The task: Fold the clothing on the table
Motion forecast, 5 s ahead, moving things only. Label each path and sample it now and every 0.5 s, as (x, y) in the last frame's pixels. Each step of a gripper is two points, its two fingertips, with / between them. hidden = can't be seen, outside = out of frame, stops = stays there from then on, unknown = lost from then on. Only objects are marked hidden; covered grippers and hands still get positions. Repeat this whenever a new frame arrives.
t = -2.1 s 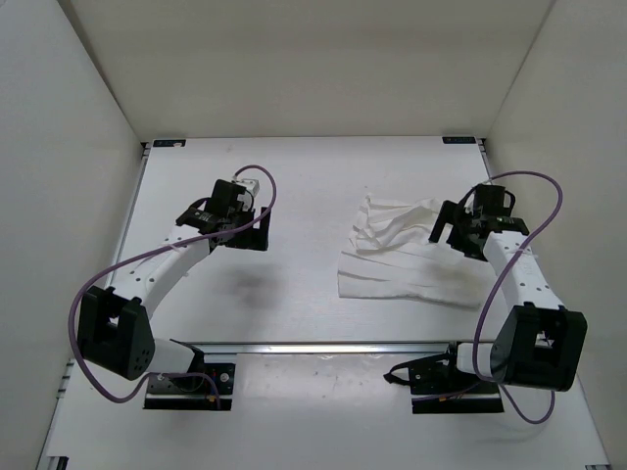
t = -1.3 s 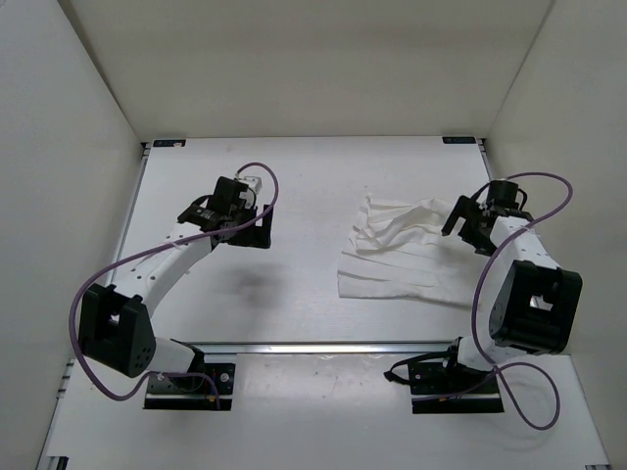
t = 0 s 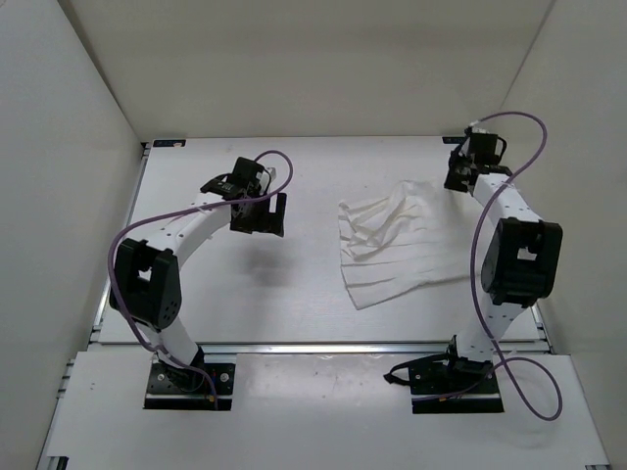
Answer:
white pleated skirt: (407, 242) (325, 163) (324, 208) (324, 256) (324, 302) (324, 300) (319, 251) (332, 168) (312, 200) (307, 246) (318, 257)
robot's left gripper: (252, 231)/(283, 233) (211, 185)/(245, 180) (199, 154)/(237, 148) (280, 241)/(309, 246) (302, 271)/(324, 290) (317, 276)/(317, 276) (292, 188)/(292, 188) (282, 131)/(282, 131) (241, 121)/(241, 121) (264, 210)/(265, 210) (256, 184)/(284, 180)
robot's right gripper: (446, 184)/(446, 184) (312, 126)/(312, 126) (359, 201)/(359, 201) (377, 213)/(401, 215) (386, 246)/(410, 252) (384, 240)/(388, 241) (382, 194)/(382, 194) (387, 129)/(387, 129) (379, 161)/(379, 161) (370, 201)/(372, 201) (364, 170)/(382, 170)

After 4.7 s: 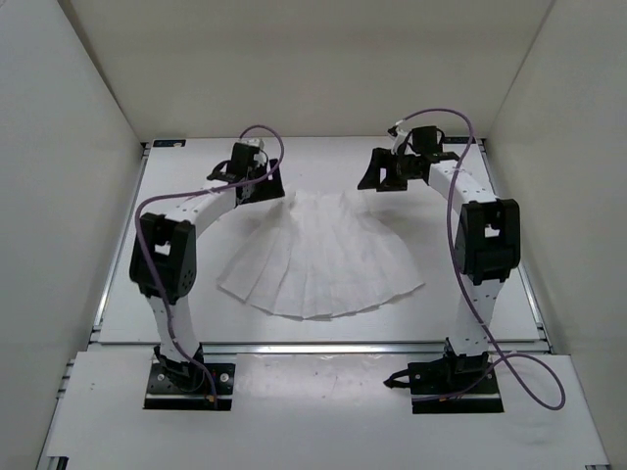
white pleated skirt: (318, 257) (317, 257) (316, 255) (313, 253) (315, 253) (317, 254) (314, 261) (309, 247) (307, 239) (311, 236) (315, 234)
robot's left gripper: (256, 198)/(283, 193) (262, 184)/(288, 182) (262, 197)/(284, 195) (269, 191)/(269, 191) (274, 133)/(274, 133) (273, 174)/(273, 174) (257, 232)/(257, 232) (258, 234)/(258, 234) (235, 218)/(261, 213) (273, 250)/(273, 250) (271, 253)/(271, 253)
robot's right gripper: (360, 188)/(376, 189) (361, 179)/(378, 179) (346, 191)/(359, 191) (358, 191)/(358, 191) (375, 116)/(375, 116) (380, 199)/(380, 199) (367, 234)/(367, 234) (358, 226)/(358, 226) (369, 212)/(391, 211) (372, 241)/(394, 242) (375, 241)/(399, 243)

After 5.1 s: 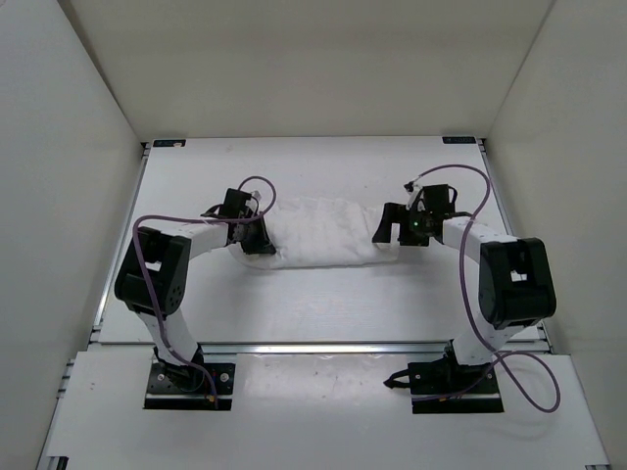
white pleated skirt: (315, 233) (316, 228) (317, 223) (318, 218) (311, 222) (304, 226) (296, 230) (296, 228) (293, 228) (287, 222) (291, 220)
robot's left gripper: (273, 251)/(273, 251) (277, 249)/(277, 249) (291, 246)/(291, 246) (320, 243)/(320, 243) (316, 244)/(316, 244) (301, 246)/(302, 245) (268, 238)/(268, 238) (278, 259)/(278, 259) (277, 257)/(277, 257) (254, 217)/(256, 216) (275, 239)/(275, 239)
robot's right gripper: (373, 240)/(398, 242) (364, 235)/(386, 237) (382, 233)/(382, 233) (341, 195)/(341, 195) (308, 232)/(308, 232) (304, 244)/(304, 244) (299, 228)/(299, 228) (287, 233)/(287, 233) (269, 236)/(284, 230) (312, 198)/(312, 198) (307, 228)/(307, 228)

